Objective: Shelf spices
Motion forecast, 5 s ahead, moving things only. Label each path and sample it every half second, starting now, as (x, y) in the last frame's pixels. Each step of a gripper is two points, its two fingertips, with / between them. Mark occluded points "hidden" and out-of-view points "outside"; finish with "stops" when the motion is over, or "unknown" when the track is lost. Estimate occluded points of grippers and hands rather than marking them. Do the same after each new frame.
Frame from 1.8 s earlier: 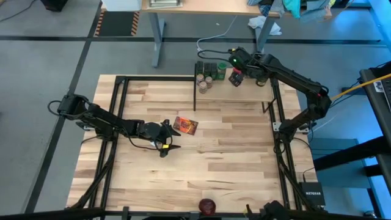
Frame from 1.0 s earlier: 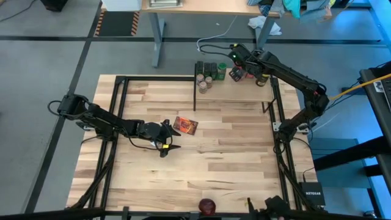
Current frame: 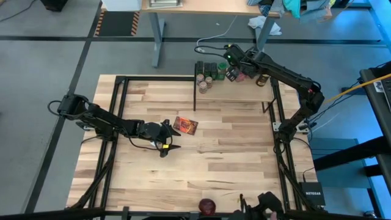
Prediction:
robot's left gripper: (181, 136)/(181, 147) (181, 136)/(181, 147) (181, 136)/(181, 147) (181, 137)/(181, 147) (181, 137)/(181, 147) (181, 137)/(181, 147) (181, 137)/(180, 148) (179, 139)/(179, 149) (170, 132)/(172, 142) (149, 137)/(153, 146) (148, 139)/(152, 148)
robot's right gripper: (235, 67)/(245, 58) (237, 64)/(248, 56) (237, 74)/(247, 63) (242, 79)/(251, 69) (244, 73)/(254, 63) (238, 73)/(248, 63) (233, 79)/(242, 69) (218, 110)/(225, 97) (207, 138)/(212, 125) stops

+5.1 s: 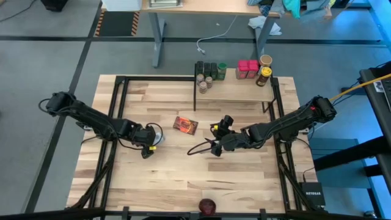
white-capped spice bottle: (156, 139) (156, 139) (160, 140) (163, 141) (165, 141) (168, 141) stops
robot's left gripper: (149, 140)/(152, 149) (151, 141)/(153, 148) (153, 142)/(155, 148) (159, 141)/(160, 148) (159, 141)/(160, 148) (161, 142)/(162, 149) (167, 143)/(168, 150) (168, 143)/(169, 149) (169, 141)/(170, 147) (170, 137)/(172, 144) (167, 131)/(169, 142)
robot's right gripper: (205, 138)/(210, 125) (205, 138)/(210, 125) (204, 141)/(209, 128) (195, 141)/(199, 128) (184, 144)/(186, 131) (177, 152)/(176, 137) (173, 148)/(170, 139) (172, 142)/(169, 136) (172, 141)/(170, 136) stops

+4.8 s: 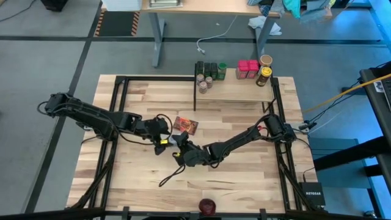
robot's left gripper: (170, 134)/(173, 144) (160, 117)/(163, 129) (162, 119)/(165, 131) (156, 124)/(160, 135) (162, 137)/(164, 147) (169, 135)/(171, 146) (168, 137)/(169, 148) (173, 138)/(174, 150) (177, 140)/(177, 151) (175, 138)/(175, 147) (173, 141)/(172, 150)
robot's right gripper: (174, 140)/(173, 135) (175, 145)/(175, 137) (171, 148)/(171, 141) (168, 149)/(169, 141) (170, 149)/(170, 140) stops

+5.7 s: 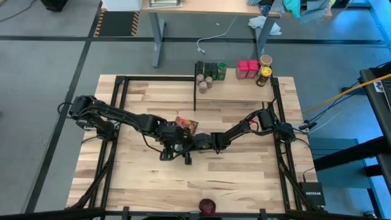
white-capped spice bottle: (175, 145) (175, 145) (175, 145) (178, 135) (183, 117) (205, 92) (201, 94) (193, 124) (190, 144) stops
robot's left gripper: (177, 141)/(176, 150) (177, 142)/(176, 151) (177, 142)/(176, 149) (175, 137)/(174, 145) (181, 115)/(181, 124) (205, 82)/(205, 90) (205, 86)/(205, 94) (188, 125)/(186, 133) (190, 142)/(187, 149) (189, 141)/(187, 150) (188, 123)/(186, 134)
robot's right gripper: (172, 150)/(172, 142) (172, 150)/(172, 142) (172, 151)/(172, 141) (183, 159)/(182, 143) (196, 159)/(197, 143) (201, 165)/(202, 148) (206, 172)/(207, 155) (206, 172)/(208, 155) (207, 175)/(207, 157) (207, 176)/(207, 158) (207, 179)/(207, 162)

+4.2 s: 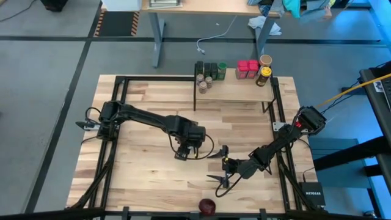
white-capped spice bottle: (189, 145) (189, 145) (189, 145) (189, 145) (189, 145) (189, 145) (189, 145) (189, 145) (192, 140) (210, 112) (227, 84)
robot's left gripper: (191, 142)/(188, 150) (192, 139)/(189, 148) (177, 114)/(176, 126) (156, 103)/(158, 115) (153, 105)/(155, 116) (151, 104)/(153, 115) (151, 104)/(153, 115) (151, 104)/(153, 115) (151, 103)/(153, 115) (152, 104)/(154, 115) (155, 105)/(157, 116)
robot's right gripper: (207, 175)/(207, 158) (207, 176)/(207, 159) (207, 179)/(206, 162) (192, 170)/(193, 153) (181, 137)/(186, 122) (185, 149)/(188, 134) (185, 151)/(188, 137) (187, 149)/(188, 141) (190, 145)/(191, 137) (207, 115)/(209, 106) (225, 85)/(228, 77)

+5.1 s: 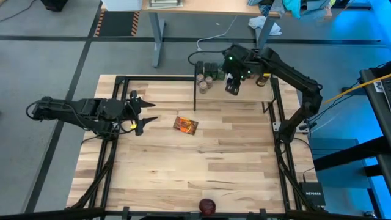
robot's left gripper: (156, 105)/(158, 116) (159, 105)/(161, 116) (160, 108)/(162, 118) (163, 110)/(165, 120) stops
robot's right gripper: (228, 83)/(231, 75) (233, 77)/(235, 70) (233, 76)/(236, 68) (232, 74)/(234, 66) (230, 74)/(231, 67) (230, 75)/(230, 68) (232, 74)/(233, 65) (231, 72)/(233, 63) (229, 73)/(231, 63) (235, 72)/(236, 60) (232, 73)/(233, 62)

